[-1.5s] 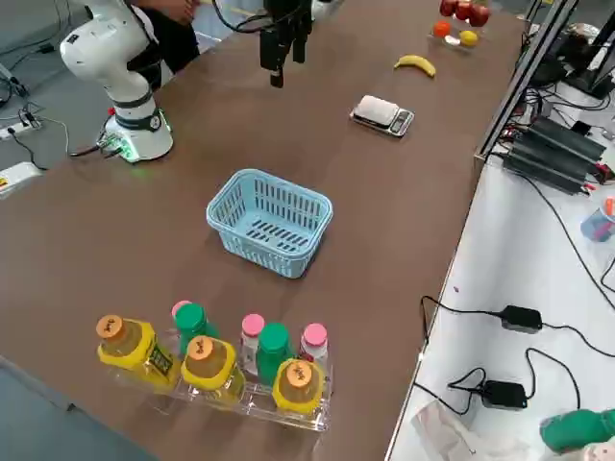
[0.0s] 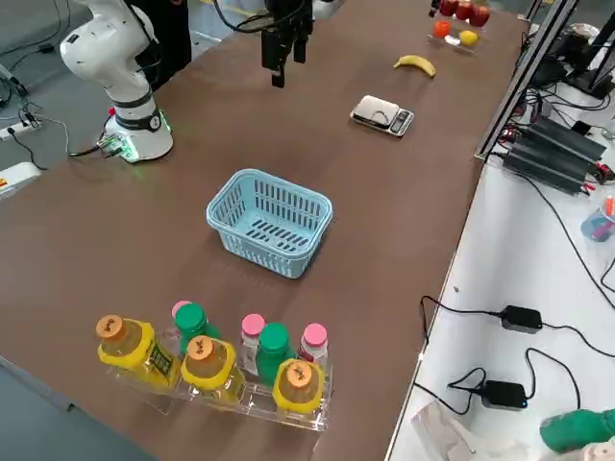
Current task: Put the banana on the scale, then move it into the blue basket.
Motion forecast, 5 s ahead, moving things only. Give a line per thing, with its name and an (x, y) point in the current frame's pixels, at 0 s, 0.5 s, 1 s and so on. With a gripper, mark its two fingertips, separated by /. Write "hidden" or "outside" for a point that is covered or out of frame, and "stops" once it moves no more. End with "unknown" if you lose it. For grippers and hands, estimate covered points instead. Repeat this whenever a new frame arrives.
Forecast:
yellow banana: (415, 63) (415, 63) (415, 63) (419, 56) (424, 43) (414, 56) (396, 89) (387, 104) (384, 107) stops
left gripper: (278, 86)/(299, 61) (278, 87)/(299, 62) (278, 87)/(300, 63) (279, 88)/(300, 64) (279, 90)/(300, 66) (281, 92)/(302, 67) (281, 93)/(302, 69) (282, 94)/(302, 69) (282, 94)/(302, 69) (291, 90)/(309, 66) (332, 70)/(341, 49)
right gripper: (430, 16)/(435, 11) (423, 35)/(428, 29) (416, 54)/(421, 48) (416, 58)/(420, 52) (421, 45)/(424, 39) (407, 59)/(411, 52) (387, 92)/(391, 85) (382, 102)/(383, 95) (385, 97)/(382, 87) (388, 92)/(381, 82) outside

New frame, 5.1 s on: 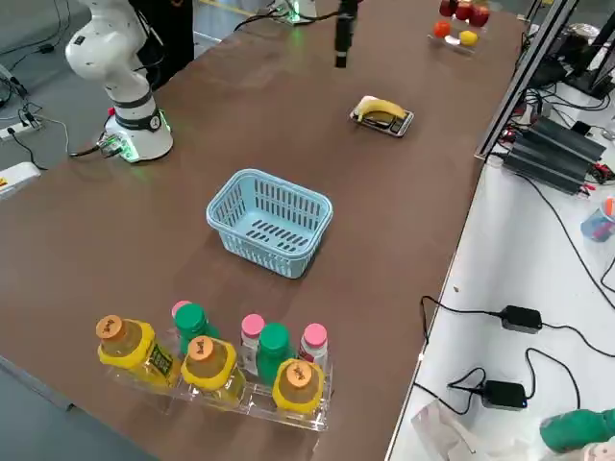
yellow banana: (381, 109) (381, 109) (381, 109) (381, 109) (381, 107) (377, 111) (370, 119) (357, 132) (324, 160) (290, 189) (275, 209)
left gripper: (340, 66)/(348, 46) (365, 79)/(371, 64) (390, 92)/(395, 82) (387, 107)/(391, 97) (384, 109)/(387, 101) (380, 113)/(383, 105) (374, 121)/(377, 111) (362, 133)/(366, 122) (328, 162)/(332, 151) (293, 191)/(299, 180) (287, 174)/(295, 159)

